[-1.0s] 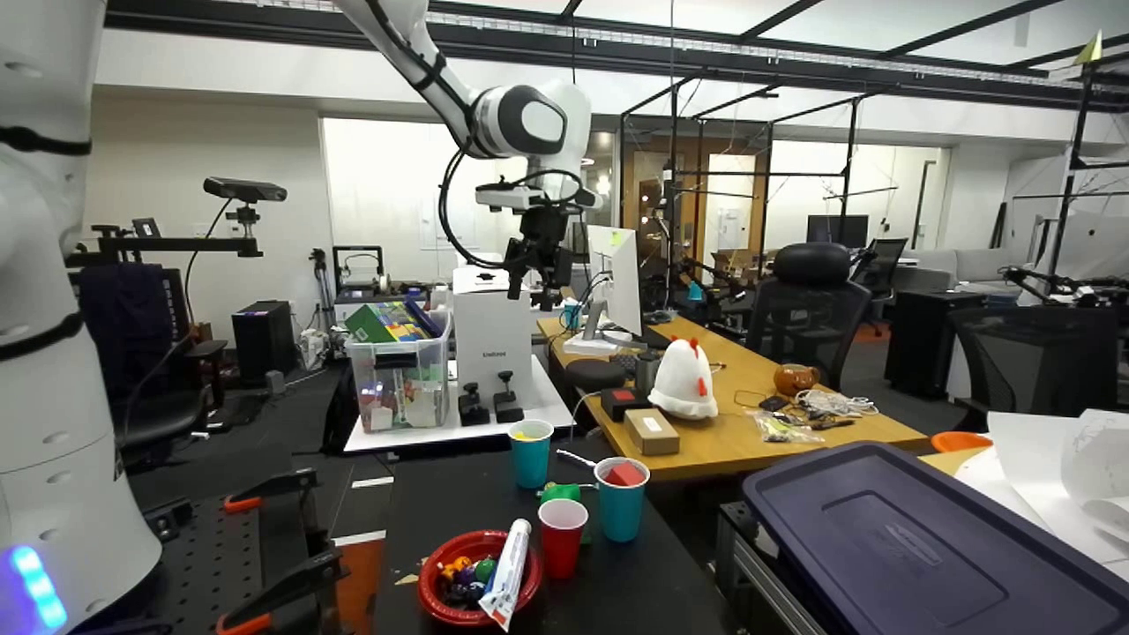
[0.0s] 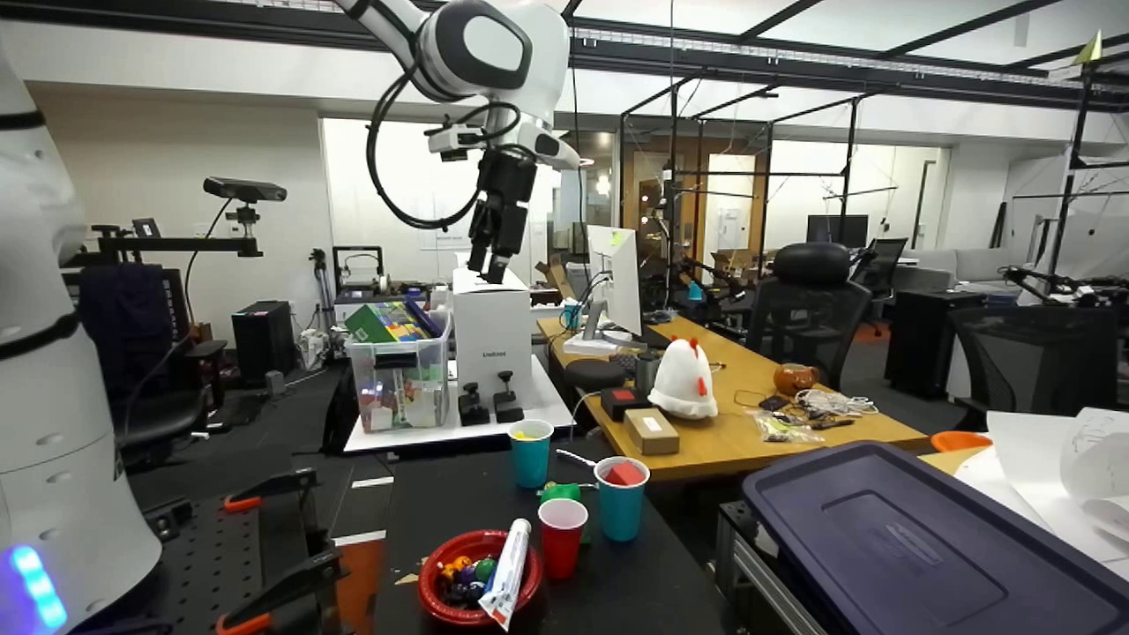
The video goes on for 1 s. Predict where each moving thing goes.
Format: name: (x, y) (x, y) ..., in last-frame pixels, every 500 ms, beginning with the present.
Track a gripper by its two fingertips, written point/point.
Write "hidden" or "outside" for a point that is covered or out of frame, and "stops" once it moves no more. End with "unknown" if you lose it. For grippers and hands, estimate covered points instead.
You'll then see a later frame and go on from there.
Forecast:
gripper: (496, 284)/(477, 272) (439, 286)/(430, 274) (413, 271)/(415, 259)

